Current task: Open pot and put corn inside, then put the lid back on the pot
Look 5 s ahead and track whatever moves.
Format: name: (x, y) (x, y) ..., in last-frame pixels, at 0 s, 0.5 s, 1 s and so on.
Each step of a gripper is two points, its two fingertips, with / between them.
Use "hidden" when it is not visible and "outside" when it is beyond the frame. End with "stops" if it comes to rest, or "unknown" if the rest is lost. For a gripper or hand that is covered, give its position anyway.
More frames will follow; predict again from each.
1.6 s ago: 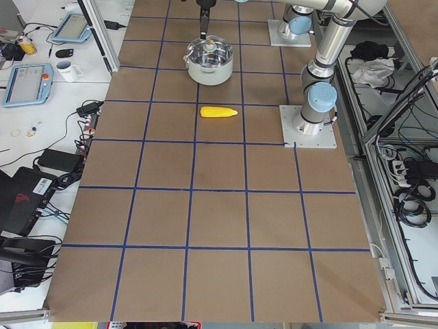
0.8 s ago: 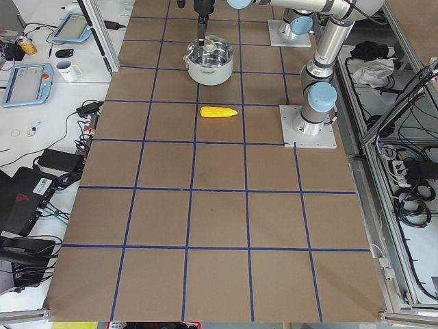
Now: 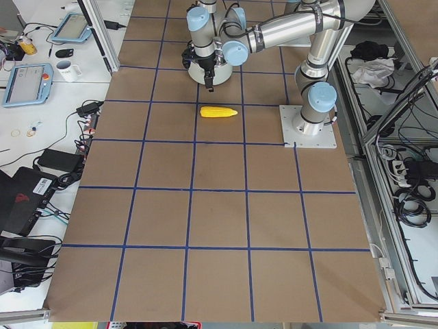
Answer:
yellow corn cob: (218, 112) (218, 112) (218, 112) (218, 112) (216, 103) (212, 89) (208, 74) (206, 55) (204, 45) (204, 42) (205, 45)
glass pot lid: (209, 51) (209, 51) (209, 51) (212, 25) hidden hidden hidden hidden hidden hidden hidden
robot's left gripper: (212, 91)/(213, 77) (213, 101)/(214, 87) (209, 109)/(210, 95) (208, 114)/(209, 101) (210, 116)/(210, 104) (209, 111)/(210, 104) (201, 87)/(200, 80) (197, 51)/(196, 47) (195, 42)/(195, 38) stops
robot's right gripper: (205, 50)/(207, 40) (208, 50)/(210, 43) (208, 47)/(209, 41) (209, 24)/(210, 18) outside stops

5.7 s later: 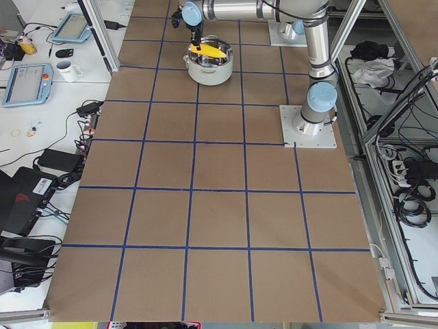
yellow corn cob: (208, 51) (206, 56) (207, 60) stops
glass pot lid: hidden hidden hidden hidden hidden (204, 40) (206, 46) (207, 47) (208, 49) stops
robot's left gripper: (199, 50)/(200, 47) (197, 52)/(198, 46) (195, 51)/(196, 40) (189, 49)/(192, 38) (182, 53)/(186, 40) stops
robot's right gripper: outside outside outside outside (209, 3)/outside (202, 35)/(203, 29) (204, 43)/(205, 37) (208, 47)/(208, 41) stops

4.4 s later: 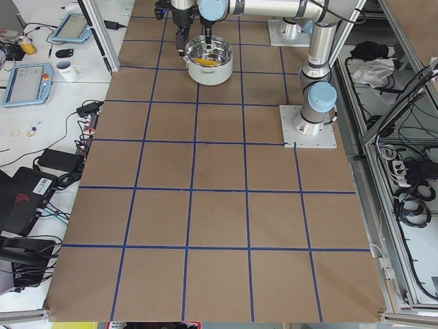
robot's right gripper: (208, 48)/(209, 42) (209, 49)/(209, 43) (209, 49)/(209, 43) (209, 50)/(209, 44) (209, 50)/(209, 44) (209, 49)/(208, 39) (210, 31)/(209, 19) outside outside stops

